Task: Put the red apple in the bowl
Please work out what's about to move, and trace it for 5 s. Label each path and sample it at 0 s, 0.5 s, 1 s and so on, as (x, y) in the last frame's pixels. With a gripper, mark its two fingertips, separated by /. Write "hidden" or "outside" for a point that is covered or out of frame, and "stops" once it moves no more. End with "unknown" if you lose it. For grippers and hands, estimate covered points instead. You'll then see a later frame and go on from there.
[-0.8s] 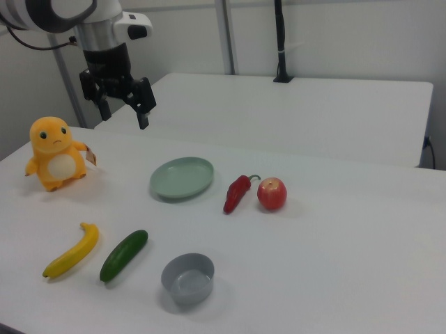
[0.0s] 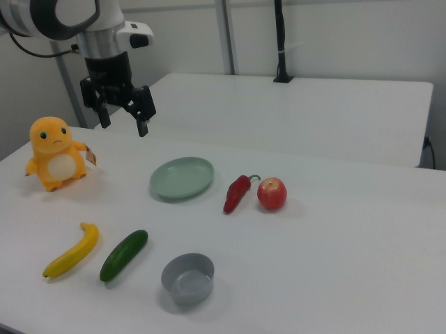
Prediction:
red apple: (272, 193) (272, 193) (272, 193) (272, 193) (272, 193) (272, 193) (273, 193) (274, 193) (275, 191) (263, 173) (240, 156)
gripper: (144, 134)/(110, 127) (150, 145)/(117, 138) (194, 131)/(163, 124) (245, 135)/(216, 129) (270, 165)/(243, 160) (278, 177)/(251, 174) (289, 184)/(261, 182) (289, 189)/(262, 189) (288, 189)/(265, 189) (287, 170)/(264, 170) (256, 145)/(232, 145)

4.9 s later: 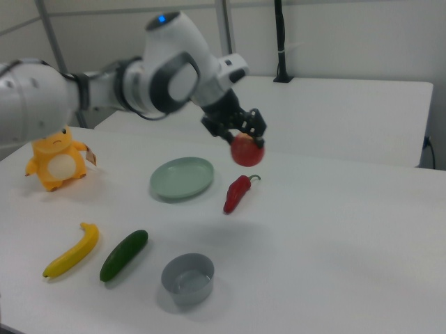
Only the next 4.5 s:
red apple: (247, 150) (203, 192) (166, 231) (174, 243) (183, 255) (190, 266) (189, 271) (189, 276) (188, 279) (188, 280)
gripper: (264, 145)/(240, 146) (215, 174)/(188, 173) (183, 232)/(155, 228) (188, 255)/(160, 250) (202, 258)/(175, 254) (208, 264)/(181, 259) (211, 265)/(179, 259) (208, 249)/(174, 243) (161, 153)/(126, 147) (136, 126)/(103, 117)

